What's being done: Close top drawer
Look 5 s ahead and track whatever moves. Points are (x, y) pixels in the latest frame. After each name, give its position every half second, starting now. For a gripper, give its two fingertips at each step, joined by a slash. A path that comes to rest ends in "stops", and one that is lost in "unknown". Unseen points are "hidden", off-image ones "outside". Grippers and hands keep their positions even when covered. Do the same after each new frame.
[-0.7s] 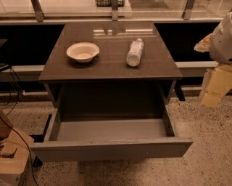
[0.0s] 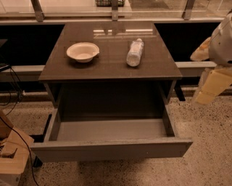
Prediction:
gray top drawer: (112, 121) (112, 121) (112, 121) (112, 121) (112, 121) (112, 121) (112, 118) (112, 116) (112, 113) (112, 105) (112, 100)
robot gripper with yellow fingers: (191, 58)/(196, 104) (180, 86)/(183, 103) (174, 117)/(176, 123) (172, 124)/(174, 128) (169, 137)/(171, 141) (167, 149)/(168, 153) (163, 151)/(165, 154) (160, 147)/(162, 151) (157, 144)/(158, 147) (151, 135)/(152, 139) (148, 129)/(148, 133)

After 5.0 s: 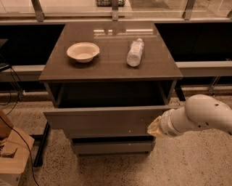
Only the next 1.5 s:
robot gripper with yellow fingers: (148, 129)/(148, 133) (141, 120)/(142, 123) (137, 112)/(137, 116) (136, 109)/(136, 112)

